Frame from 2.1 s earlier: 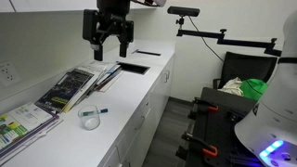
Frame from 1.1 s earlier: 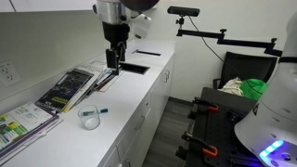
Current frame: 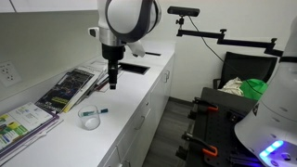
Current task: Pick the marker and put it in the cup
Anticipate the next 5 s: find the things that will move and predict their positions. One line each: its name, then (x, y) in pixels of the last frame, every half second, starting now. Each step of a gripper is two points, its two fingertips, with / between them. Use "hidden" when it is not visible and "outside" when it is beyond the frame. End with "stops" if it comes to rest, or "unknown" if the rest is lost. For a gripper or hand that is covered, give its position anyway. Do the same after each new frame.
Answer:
green and white marker: (94, 112) (94, 112) (94, 112) (94, 112) (94, 112) (94, 112) (95, 106) (95, 94) (88, 91) (81, 95) (72, 97)
gripper: (112, 75)/(113, 88) (114, 86)/(120, 94) (109, 92)/(113, 101) (105, 96)/(107, 107) (101, 101)/(103, 111) (101, 108)/(102, 114) (103, 105)/(103, 107) (101, 94)/(102, 96) (95, 93)/(96, 94) (86, 100)/(89, 100) (82, 104)/(84, 105)

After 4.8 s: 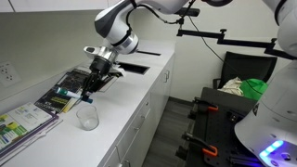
green and white marker: (74, 96) (70, 99) (65, 102) (65, 105) (67, 107) (70, 111) (71, 126) (71, 135) stops
gripper: (82, 100)/(84, 101) (78, 107)/(80, 108) (73, 107)/(74, 109) (72, 107)/(74, 108) (73, 112)/(75, 112) (76, 111)/(78, 112) (76, 108)/(81, 111) (71, 102)/(79, 105) (70, 102)/(77, 105) (56, 115)/(69, 119) (56, 131)/(74, 133)

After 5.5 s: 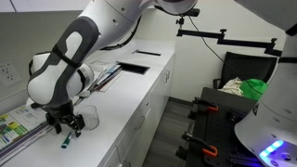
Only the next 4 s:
green and white marker: (71, 135) (71, 135) (69, 133) (64, 128) (57, 117) (58, 107) (65, 102) (72, 100) (77, 103)
gripper: (60, 132)/(78, 135) (62, 137)/(75, 138) (67, 139)/(71, 140) (55, 133)/(59, 134) (44, 120)/(47, 121) (50, 108)/(52, 109) (58, 101)/(61, 102) (66, 100)/(69, 101) (71, 103)/(73, 103)

